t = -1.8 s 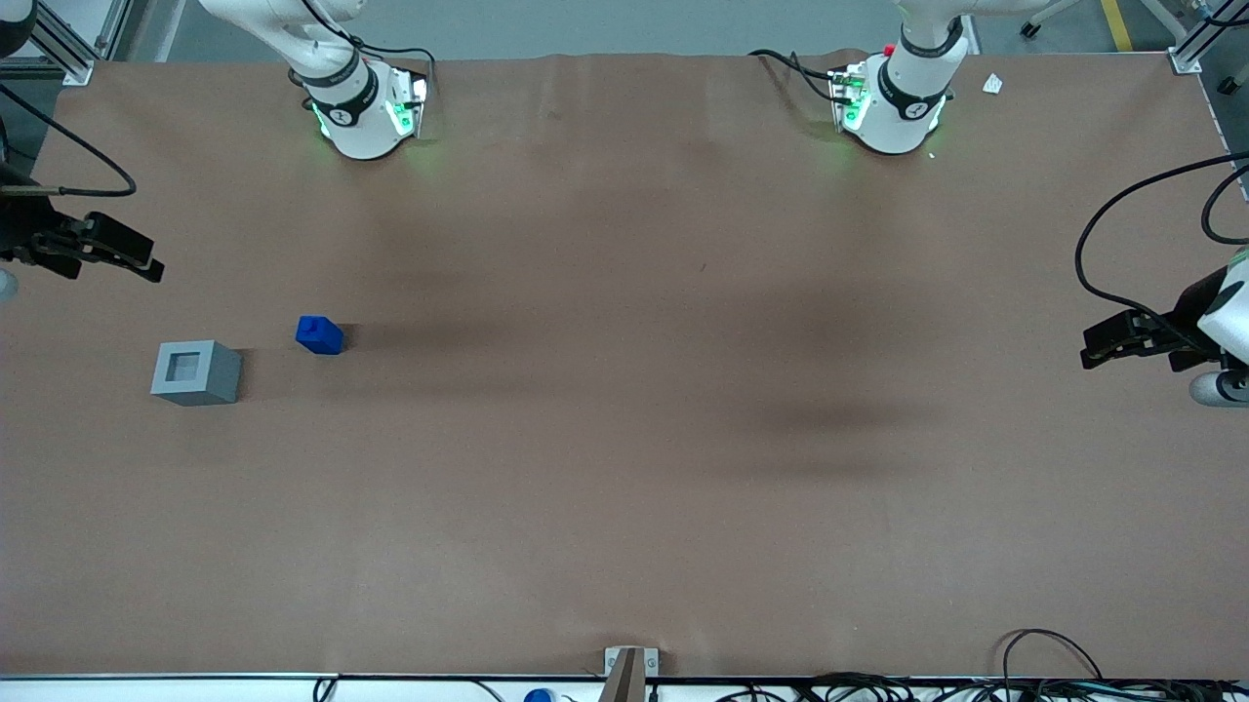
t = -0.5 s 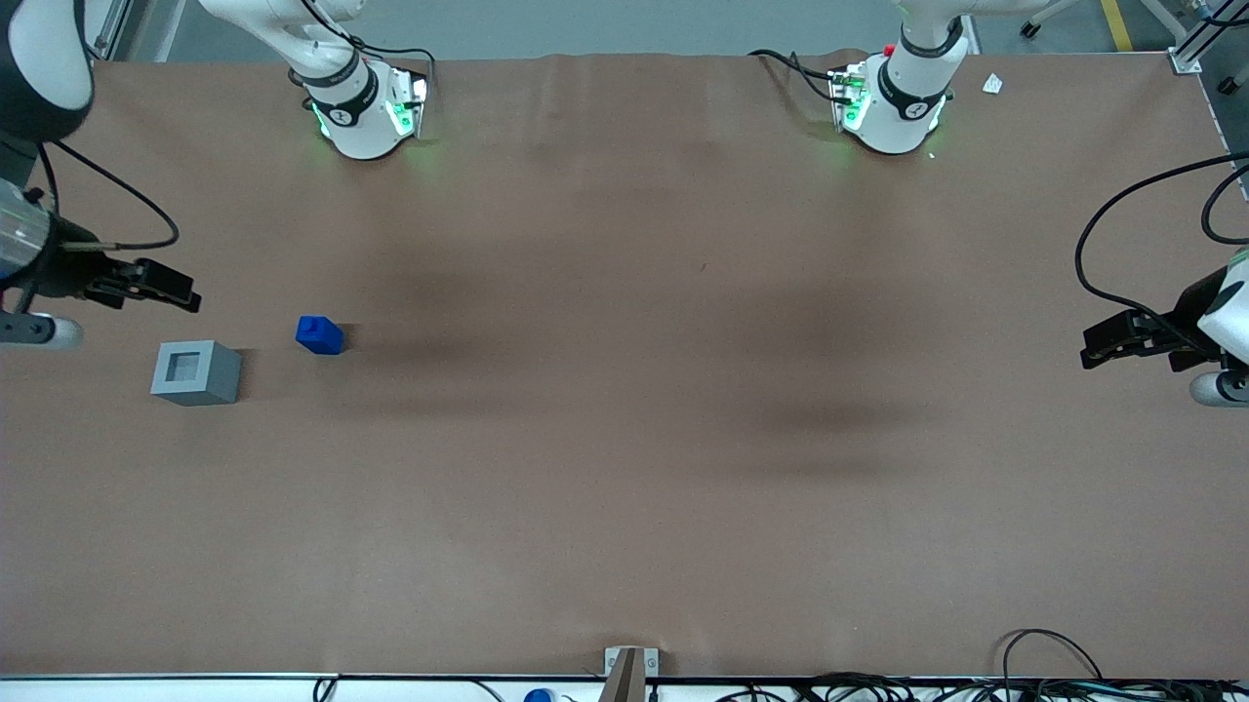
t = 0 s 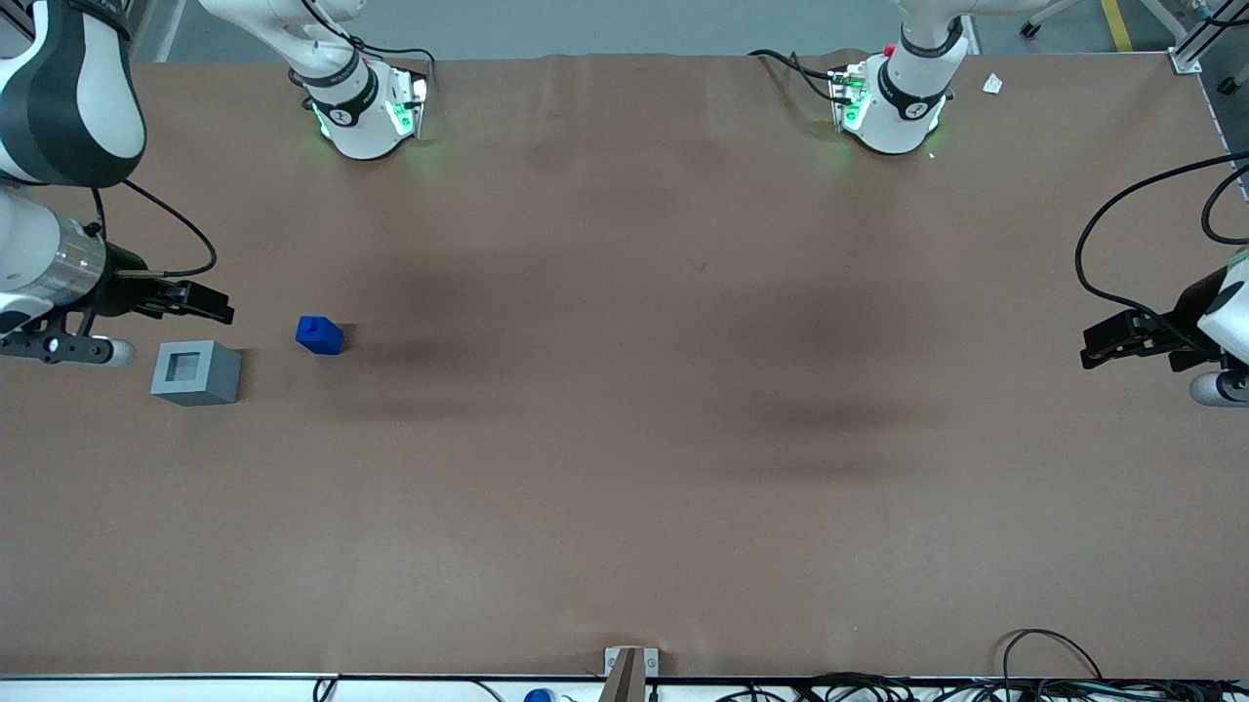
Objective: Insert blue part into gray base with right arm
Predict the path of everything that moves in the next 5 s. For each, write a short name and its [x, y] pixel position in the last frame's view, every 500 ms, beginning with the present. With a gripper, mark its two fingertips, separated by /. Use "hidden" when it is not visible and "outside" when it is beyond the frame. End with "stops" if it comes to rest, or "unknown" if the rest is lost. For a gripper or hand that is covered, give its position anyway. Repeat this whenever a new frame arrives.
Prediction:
blue part: [320, 335] [320, 335] [320, 335] [320, 335] [320, 335] [320, 335] [320, 335] [320, 335] [310, 339] [263, 348] [206, 356]
gripper: [166, 312]/[229, 317] [216, 328]/[272, 333] [250, 324]/[302, 329] [272, 327]/[320, 331] [283, 331]/[330, 333] [286, 329]/[329, 330] [290, 327]/[329, 327] [297, 329]/[329, 330] [296, 331]/[322, 331] [238, 339]/[266, 340] [186, 350]/[215, 352]

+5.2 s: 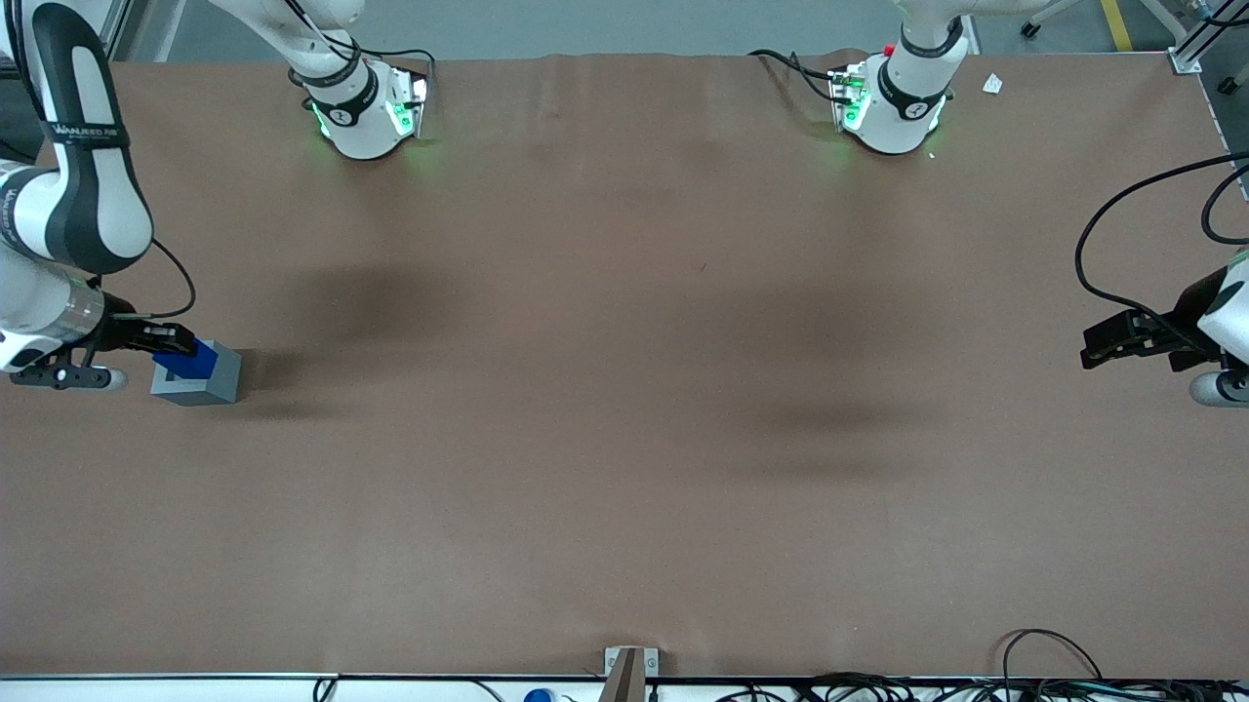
gripper: [164, 349]/[194, 350] [156, 346]/[185, 347] [146, 349]/[176, 349] [143, 351]/[173, 351] [143, 349]/[172, 349] [147, 349]/[175, 349] [145, 351]/[174, 351] [144, 353]/[173, 352] [149, 354]/[177, 353] [150, 354]/[183, 352] [114, 350]/[168, 347]

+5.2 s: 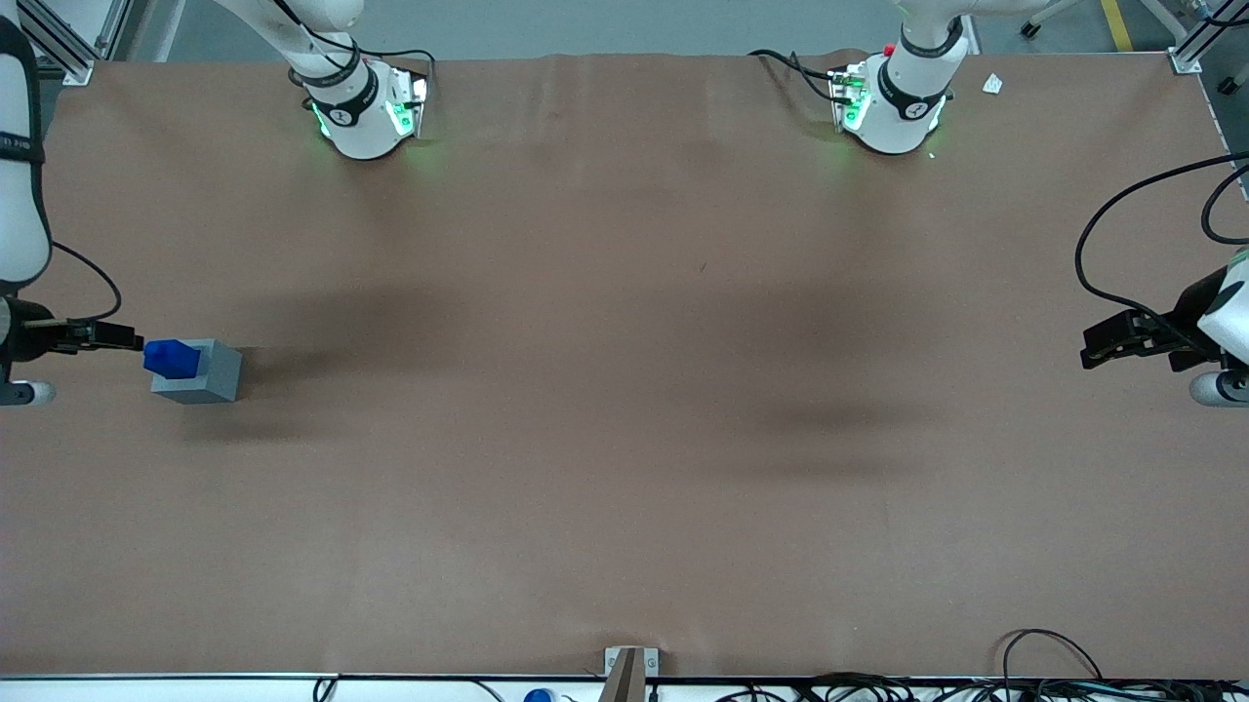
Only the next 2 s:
gripper: [81, 347]/[141, 344] [89, 313]/[158, 313] [78, 271]/[152, 270] [88, 246]/[164, 245] [86, 245]/[162, 245]

